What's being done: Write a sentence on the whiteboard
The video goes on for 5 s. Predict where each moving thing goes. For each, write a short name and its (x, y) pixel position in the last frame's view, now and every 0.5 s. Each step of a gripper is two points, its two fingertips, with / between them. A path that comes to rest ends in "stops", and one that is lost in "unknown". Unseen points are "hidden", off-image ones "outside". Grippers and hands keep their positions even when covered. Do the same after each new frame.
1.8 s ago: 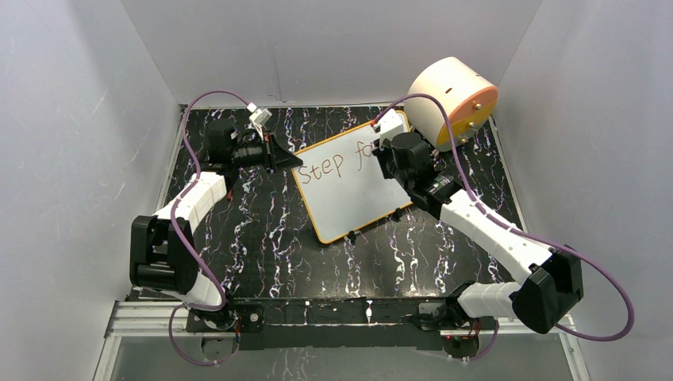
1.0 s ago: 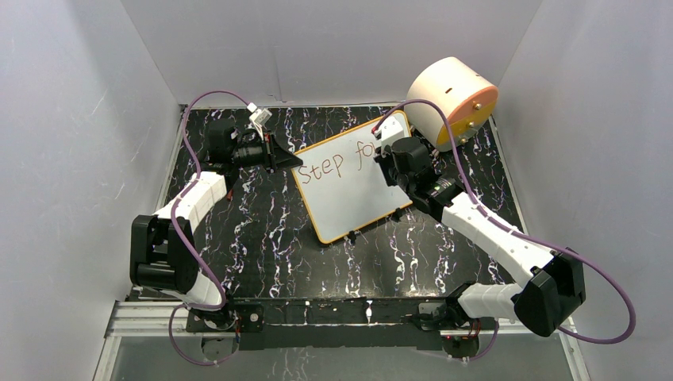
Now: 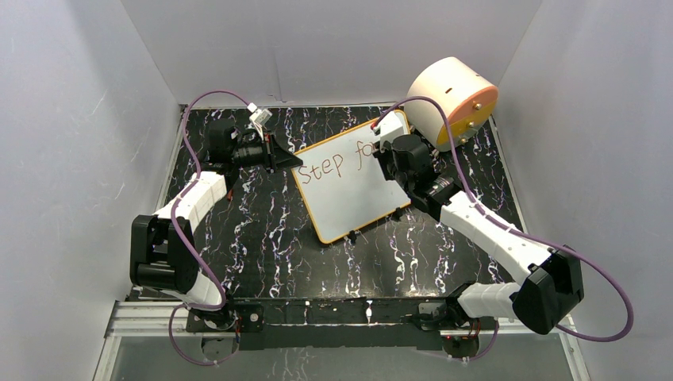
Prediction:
white marker pen: (384, 158) (386, 155) (389, 155) (394, 155) (393, 155) (392, 154) (392, 155) (394, 156) stops

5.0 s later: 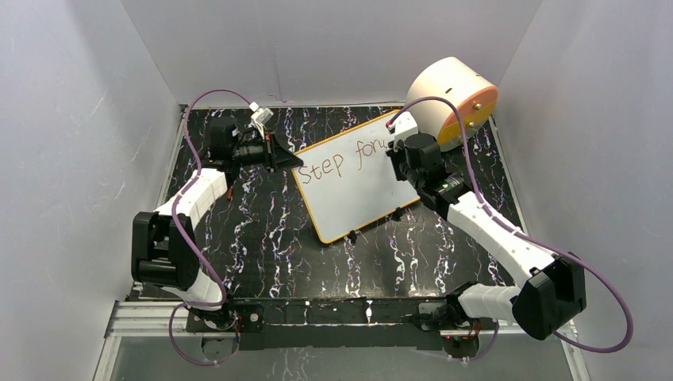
robot's left gripper: (303, 163)/(304, 163) (303, 163)/(304, 163) (303, 163)/(303, 164) (303, 163)/(303, 164) (303, 163)/(303, 164) (300, 166)/(300, 167) (296, 167)/(297, 168) (286, 169)/(288, 170) (278, 146)/(289, 151) (310, 131)/(320, 137) (332, 138)/(335, 141)

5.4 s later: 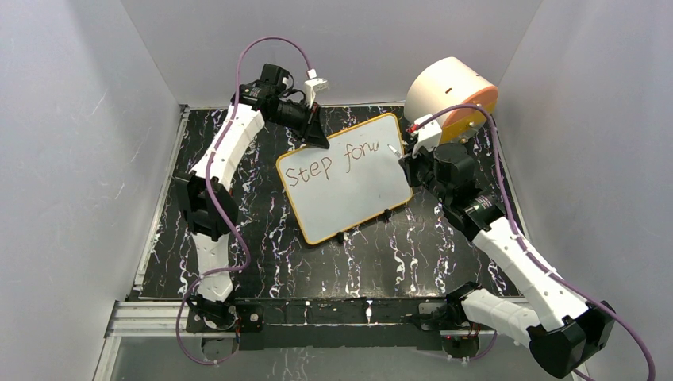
white marker pen: (404, 160) (399, 163) (400, 161) (395, 160) (391, 152) stops
robot's right gripper: (401, 159)/(404, 158) (395, 161)/(397, 160) (397, 160)/(399, 158) (392, 158)/(395, 157) (388, 150)/(390, 149) (384, 149)/(386, 148) (384, 149)/(387, 148) (384, 149)/(387, 148) (383, 148)/(385, 147) (382, 153)/(385, 152) (385, 155)/(387, 154)

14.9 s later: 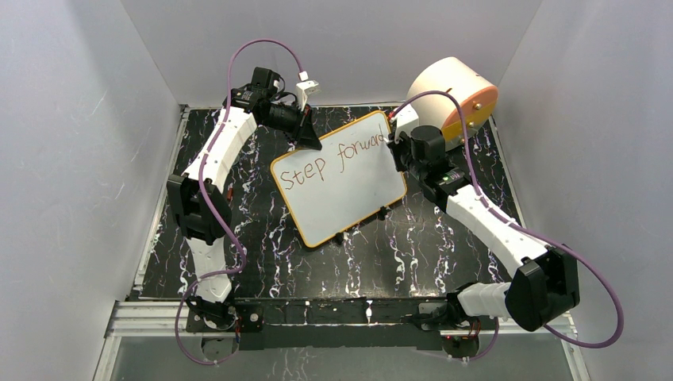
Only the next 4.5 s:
white marker pen: (394, 146) (398, 147) (402, 150) (399, 158) (376, 175) (356, 193) (344, 203) (335, 211) (326, 218) (320, 221)
robot's left gripper: (322, 148)/(322, 148) (322, 148)/(322, 148) (322, 150)/(327, 156) (303, 140)/(316, 149) (258, 154)/(273, 157) (273, 157)/(281, 159) (283, 162)/(285, 163) (285, 166)/(285, 166) stops
robot's right gripper: (393, 148)/(395, 147) (396, 150)/(399, 149) (399, 148)/(401, 146) (395, 155)/(398, 154) (376, 171)/(378, 170) (356, 188)/(358, 187) (342, 197)/(345, 195) (337, 205)/(339, 203) (326, 213)/(328, 211) (323, 213)/(325, 211)

